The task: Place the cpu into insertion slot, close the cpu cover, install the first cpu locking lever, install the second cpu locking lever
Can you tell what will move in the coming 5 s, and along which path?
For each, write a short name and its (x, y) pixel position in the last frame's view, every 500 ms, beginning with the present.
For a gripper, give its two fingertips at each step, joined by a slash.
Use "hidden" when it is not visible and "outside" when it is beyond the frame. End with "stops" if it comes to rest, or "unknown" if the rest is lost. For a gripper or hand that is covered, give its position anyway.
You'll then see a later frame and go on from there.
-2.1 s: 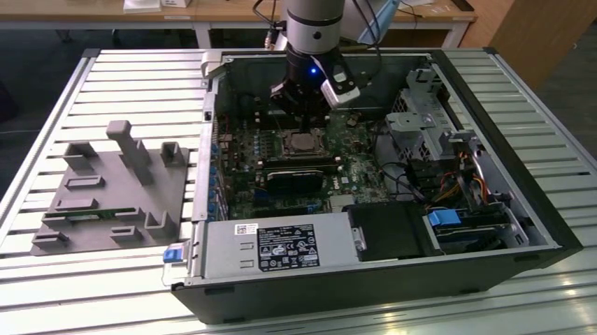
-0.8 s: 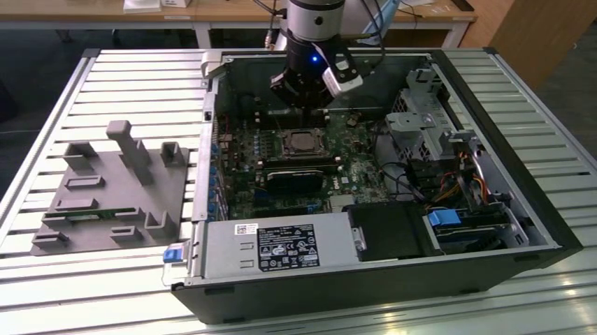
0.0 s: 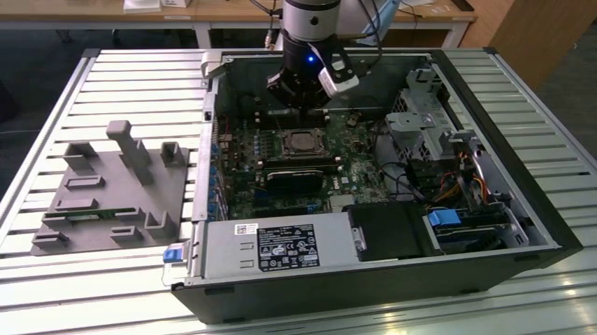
gripper: (303, 127)/(302, 127) (296, 127)/(296, 127) (289, 127)/(288, 127) (282, 128)/(281, 128) (274, 128)/(274, 128) (269, 126)/(269, 126) (266, 121)/(265, 121) (263, 115)/(263, 115) (263, 113)/(263, 113) (264, 112)/(264, 112) (268, 112)/(268, 112)

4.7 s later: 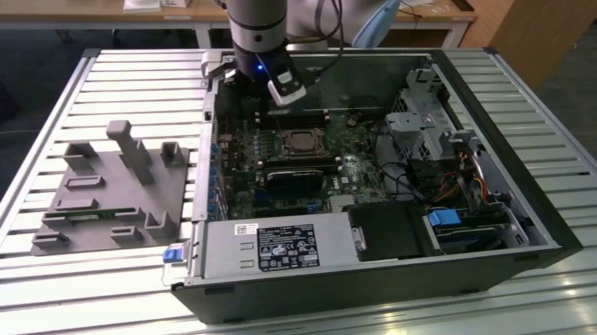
metal cpu locking lever: (275, 122) (278, 121) (282, 120) (289, 119) (294, 121) stops
gripper: (266, 112)/(265, 112) (270, 112)/(269, 112) (276, 111)/(276, 111) (284, 111)/(284, 111) (287, 111)/(287, 111) (288, 111)/(288, 111) (292, 112)/(292, 112) (297, 112)/(297, 112) (300, 113)/(300, 113) (301, 115)/(301, 115) (301, 119)/(301, 119)

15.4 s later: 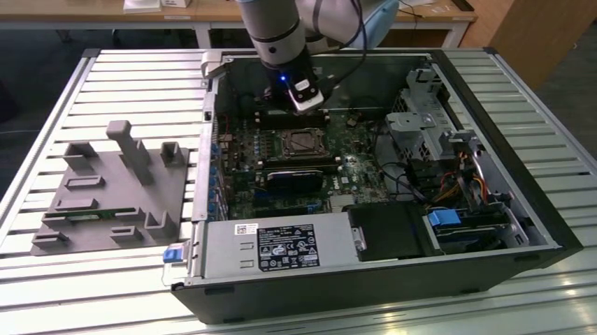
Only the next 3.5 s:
gripper: (306, 125)/(306, 125) (303, 128)/(303, 128) (300, 130)/(300, 130) (299, 132)/(299, 132) (299, 135)/(299, 135) (300, 138)/(300, 138) (301, 143)/(301, 143) (302, 144)/(301, 144)

